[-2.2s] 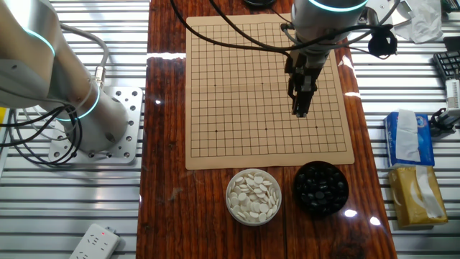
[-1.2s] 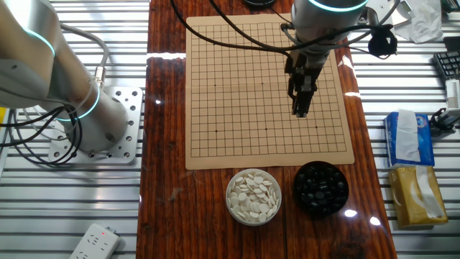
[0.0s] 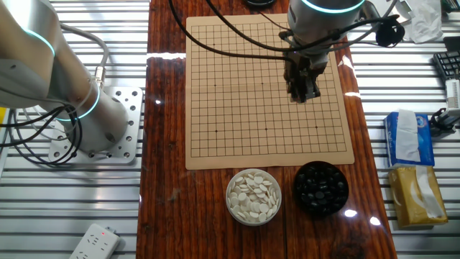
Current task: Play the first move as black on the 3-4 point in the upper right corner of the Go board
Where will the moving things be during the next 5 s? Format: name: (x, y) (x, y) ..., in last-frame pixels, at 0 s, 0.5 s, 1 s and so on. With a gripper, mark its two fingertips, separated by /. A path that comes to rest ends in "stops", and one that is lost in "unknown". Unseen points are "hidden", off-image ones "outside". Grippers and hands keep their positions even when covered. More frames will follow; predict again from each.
gripper: (292, 93)/(295, 101) (294, 97)/(294, 97) (293, 97)/(293, 97) (294, 97)/(294, 97) (294, 97)/(294, 97) (292, 102)/(292, 102) (294, 116)/(294, 116) (306, 138)/(306, 138) (316, 159)/(316, 159) (320, 160)/(320, 160) (321, 160)/(321, 160)

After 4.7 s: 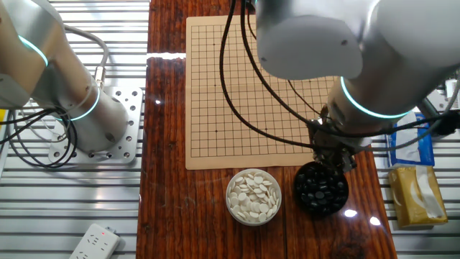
gripper: (319, 160)/(319, 160) (319, 160)/(319, 160) (320, 160)/(320, 160) (320, 160)/(320, 160) (319, 160)/(319, 160) (320, 159)/(320, 159) (319, 161)/(319, 161) (317, 168)/(317, 168) (318, 174)/(318, 174) (318, 174)/(318, 174) (320, 177)/(321, 178)

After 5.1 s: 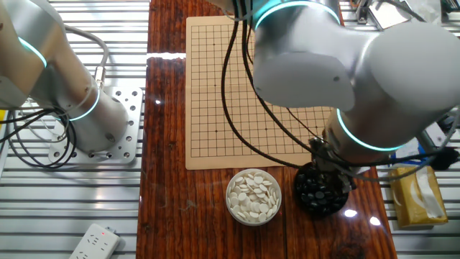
gripper: (321, 177)/(321, 178) (325, 178)/(329, 186) (325, 183)/(330, 191) (323, 186)/(327, 194) (322, 186)/(326, 194) (320, 187)/(325, 194) (320, 187)/(324, 194) (319, 187)/(323, 195) stops

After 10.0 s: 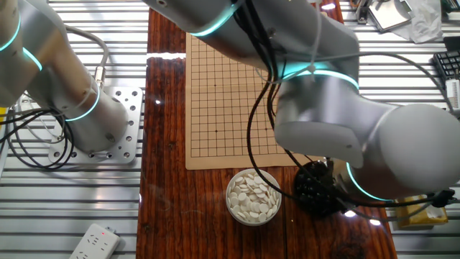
gripper: (323, 190)/(324, 191) (321, 186)/(326, 193) (320, 186)/(325, 193) (314, 184)/(319, 193) (312, 181)/(320, 195) stops

